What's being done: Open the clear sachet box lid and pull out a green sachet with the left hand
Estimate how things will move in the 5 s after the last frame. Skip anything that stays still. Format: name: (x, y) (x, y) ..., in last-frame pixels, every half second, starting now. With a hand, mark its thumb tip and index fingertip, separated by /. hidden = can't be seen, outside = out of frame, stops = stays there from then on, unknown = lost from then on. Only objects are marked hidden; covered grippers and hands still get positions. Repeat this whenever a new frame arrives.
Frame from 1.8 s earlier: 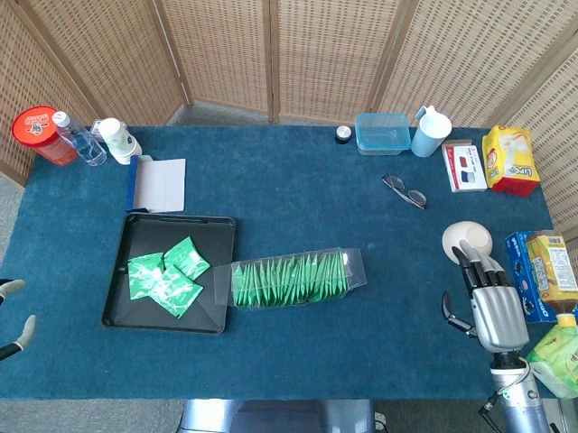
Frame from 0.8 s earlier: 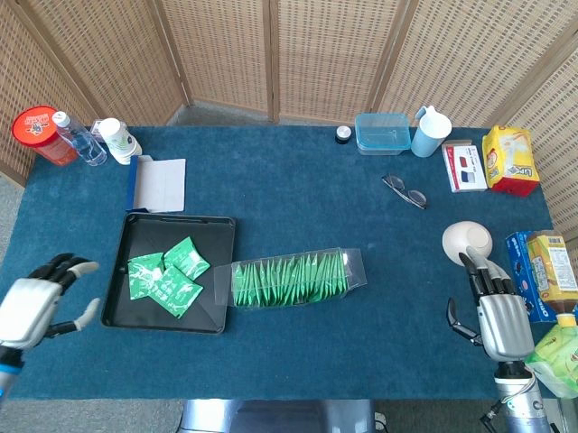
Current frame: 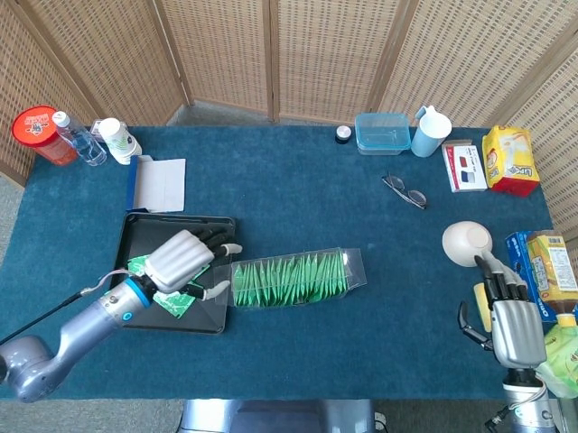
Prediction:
clear plastic box lid: (288, 272) (288, 272) (288, 272) (288, 272) (289, 267) (290, 258) (291, 256) (292, 253) (291, 250) (286, 245) (282, 239)
left robot hand: (228, 283)/(241, 249) (253, 292)/(266, 246) (270, 303)/(284, 251) (269, 295)/(278, 253) (266, 280)/(271, 250) (256, 265)/(266, 240) (255, 259)/(268, 243) (258, 254)/(271, 245) (258, 246)/(267, 245) (253, 241)/(263, 237) (243, 234)/(261, 213)
right robot hand: (462, 303)/(475, 256) (466, 301)/(480, 256) (466, 301)/(480, 256) (469, 303)/(484, 257) stops

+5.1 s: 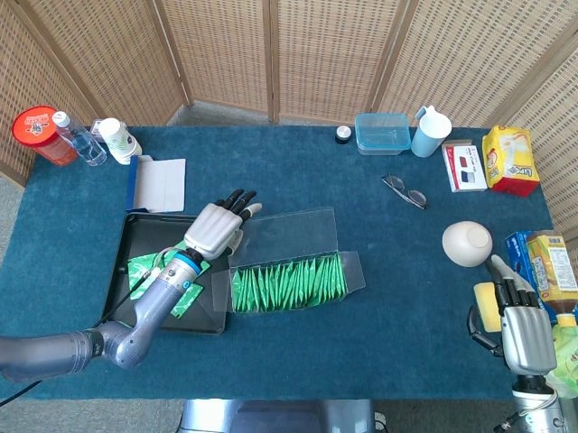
green sachet: (291, 284) (291, 284) (291, 284) (291, 284) (291, 284) (291, 284) (291, 284) (291, 284) (290, 281) (287, 270) (268, 255)
left robot hand: (241, 232)/(261, 207) (235, 225)/(249, 190) (230, 259)/(249, 233) (246, 275)/(268, 261) (266, 286)/(284, 277) (278, 291)/(292, 286) (283, 290)/(294, 286) (285, 286)/(294, 283) (285, 281)/(294, 277) (282, 272)/(292, 264) (264, 252)/(273, 243)

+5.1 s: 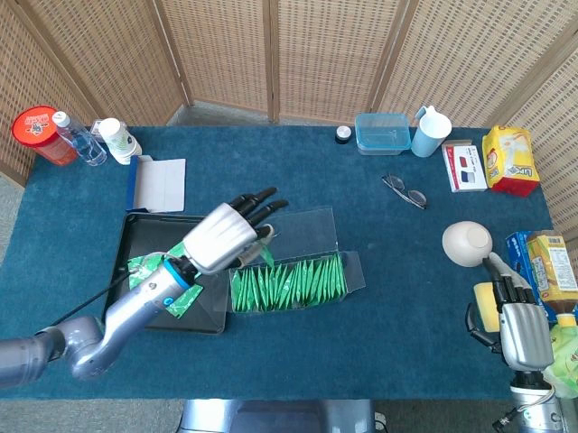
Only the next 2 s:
green sachet: (263, 252) (180, 255) (150, 277) (156, 290) (156, 290)
left robot hand: (259, 248)/(268, 238) (184, 247)/(192, 237) (151, 257)/(158, 242) (141, 260)/(157, 225) (85, 270)/(92, 230)
right robot hand: (470, 304)/(484, 259) (455, 297)/(466, 252) (455, 296)/(466, 251) (458, 293)/(469, 247) (459, 283)/(469, 237)

